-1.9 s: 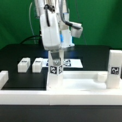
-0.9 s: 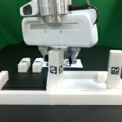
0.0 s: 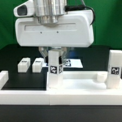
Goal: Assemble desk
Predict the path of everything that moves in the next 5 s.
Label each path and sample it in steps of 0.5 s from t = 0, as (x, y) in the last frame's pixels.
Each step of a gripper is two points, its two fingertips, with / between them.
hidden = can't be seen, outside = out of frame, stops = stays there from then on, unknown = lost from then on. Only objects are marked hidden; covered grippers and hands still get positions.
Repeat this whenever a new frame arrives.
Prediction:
gripper: (50, 62)/(60, 63) (52, 62)/(58, 64) (53, 62)/(55, 64) (55, 62)/(52, 64) (56, 61)/(51, 65) (66, 56)/(68, 61) (80, 49)/(83, 54) (80, 50)/(83, 55) (83, 58)/(86, 64) (83, 61)/(86, 66) (76, 69)/(78, 76)

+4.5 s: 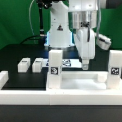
white desk top: (84, 84) (84, 84) (84, 84) (84, 84) (82, 83) (78, 79) (76, 78) (74, 77) (75, 76) (78, 75) (79, 74)
white desk leg: (55, 70) (55, 70) (56, 70) (56, 70) (55, 70) (56, 69) (61, 69) (69, 69) (81, 67) (93, 66) (101, 63)
white desk leg: (115, 70) (115, 70) (115, 70) (115, 70) (113, 69) (110, 66) (107, 63) (104, 60) (100, 57) (95, 55) (91, 53)
gripper: (83, 61)/(86, 66) (76, 69)/(78, 76) (72, 73)/(74, 80) (73, 76)/(73, 77) (71, 75)/(71, 76) (67, 71)/(67, 72) (64, 71)/(64, 72) (55, 71)/(56, 72) (55, 72)/(57, 73) (58, 74)/(60, 74) (60, 74)/(62, 74)

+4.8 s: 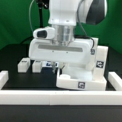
white desk top: (79, 74) (77, 73) (75, 72) (69, 71) (73, 71) (67, 71) (73, 75) (79, 78) (82, 80) (84, 80) (84, 80)
white desk leg: (100, 64) (101, 62) (102, 60) (97, 57) (100, 55) (86, 54) hidden hidden hidden (104, 61) (104, 61)
white desk leg: (93, 53) (89, 53) (85, 52) (77, 51) (58, 53) (44, 53) (49, 55) (54, 57) (55, 59) (55, 60) (55, 60)
gripper: (57, 74)/(59, 74) (61, 75)/(63, 75) (60, 75)/(62, 75) (60, 76)/(61, 76) (73, 77)/(73, 76) (72, 78)/(72, 77) (84, 83)/(84, 82) (85, 84)/(85, 83) (88, 88)/(88, 87) (92, 82)/(92, 81) (93, 70)/(89, 64)

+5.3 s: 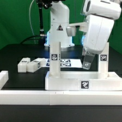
white desk top: (84, 80) (84, 80) (84, 80) (83, 82) (82, 83) stops
gripper: (86, 67)/(84, 62) (78, 67)/(77, 62) (70, 69)/(71, 63) (70, 78)/(72, 71) (70, 83)/(72, 75) (69, 73)/(71, 68) (62, 65)/(68, 61) (49, 63)/(66, 62) (24, 59)/(47, 60) (24, 59)/(48, 62) (3, 59)/(26, 60)

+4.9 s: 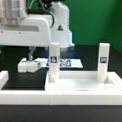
gripper: (4, 59)/(27, 60) (1, 59)/(22, 60) (3, 58)/(23, 59) (7, 60)/(25, 61) (14, 60)/(30, 61) (24, 58)/(39, 59) (25, 59)/(40, 60) (26, 59)/(41, 60) (29, 58)/(43, 60) (31, 58)/(45, 60) (32, 60)/(46, 62)

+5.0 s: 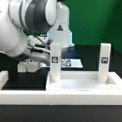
white desk leg: (35, 65) (35, 65) (35, 65) (35, 65) (35, 65) (35, 65) (35, 65) (36, 54) (33, 54) (29, 55) (25, 55)
white desk leg: (24, 65) (21, 65) (19, 65) (18, 65) (16, 65) stops
gripper: (32, 60)/(46, 62) (30, 62)/(43, 64) (28, 62)/(42, 64) (28, 63)/(42, 65) (26, 65)/(40, 67) (27, 65)/(38, 67) (29, 65)/(35, 66) (30, 53)/(37, 53) (28, 55)/(35, 55) (23, 51)/(31, 50) (19, 50)/(28, 50)

